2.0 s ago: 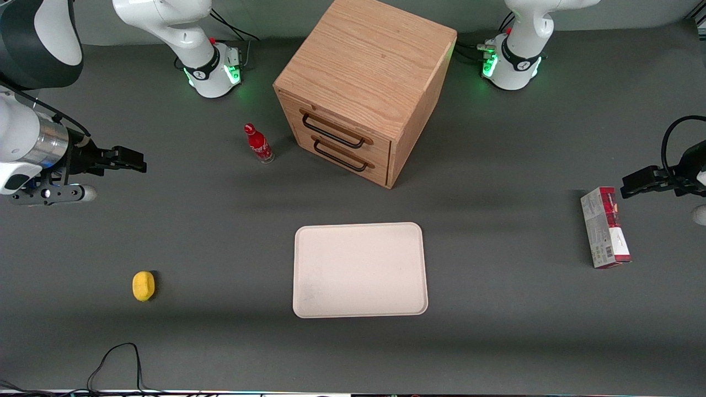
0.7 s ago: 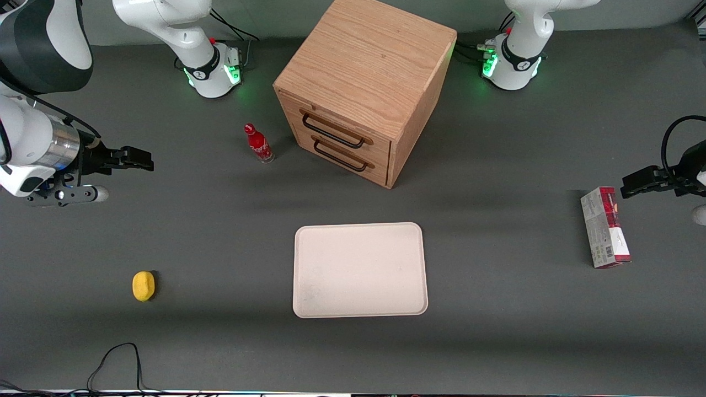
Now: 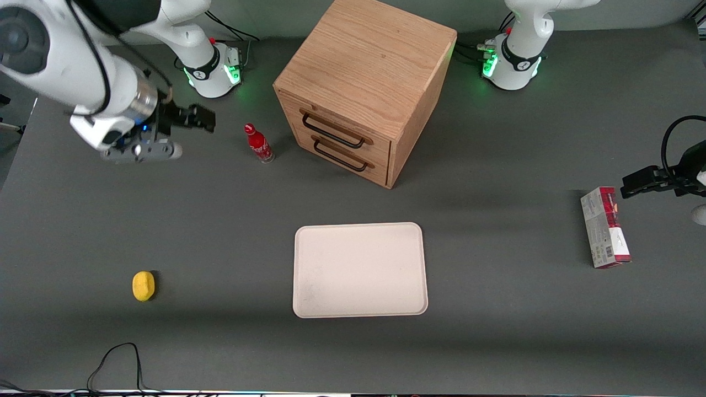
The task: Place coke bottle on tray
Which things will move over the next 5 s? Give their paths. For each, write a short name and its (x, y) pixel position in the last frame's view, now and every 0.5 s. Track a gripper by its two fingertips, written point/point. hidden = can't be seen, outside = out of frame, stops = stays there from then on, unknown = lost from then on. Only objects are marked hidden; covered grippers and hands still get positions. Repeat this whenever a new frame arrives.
red coke bottle: (258, 143) (258, 143) (258, 143) (258, 143) (258, 143) (258, 143) (258, 143) (258, 144) (257, 144) (253, 146) (231, 175)
gripper: (172, 131)/(211, 128) (189, 106)/(225, 105) (217, 114)/(249, 114) (231, 120)/(261, 120) (239, 122)/(267, 122) (241, 127)/(269, 127) (240, 130)/(267, 129) (243, 129)/(264, 128) (247, 128)/(256, 128) (241, 128)/(251, 128) (216, 151)/(227, 152)

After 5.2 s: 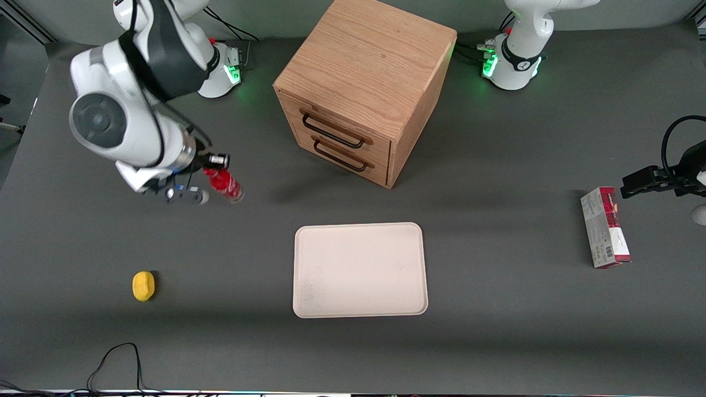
red coke bottle: (224, 184) (246, 214) (269, 245) (288, 271) (300, 284) (303, 288) stops
gripper: (209, 167)/(221, 168) (196, 197)/(208, 199) (236, 228)/(248, 230) (281, 256)/(292, 259) (291, 265)/(301, 268) (295, 269)/(305, 272) (291, 269)/(307, 275) (283, 266)/(313, 278) (283, 266)/(313, 278) (247, 245)/(281, 254) (175, 209)/(212, 211)

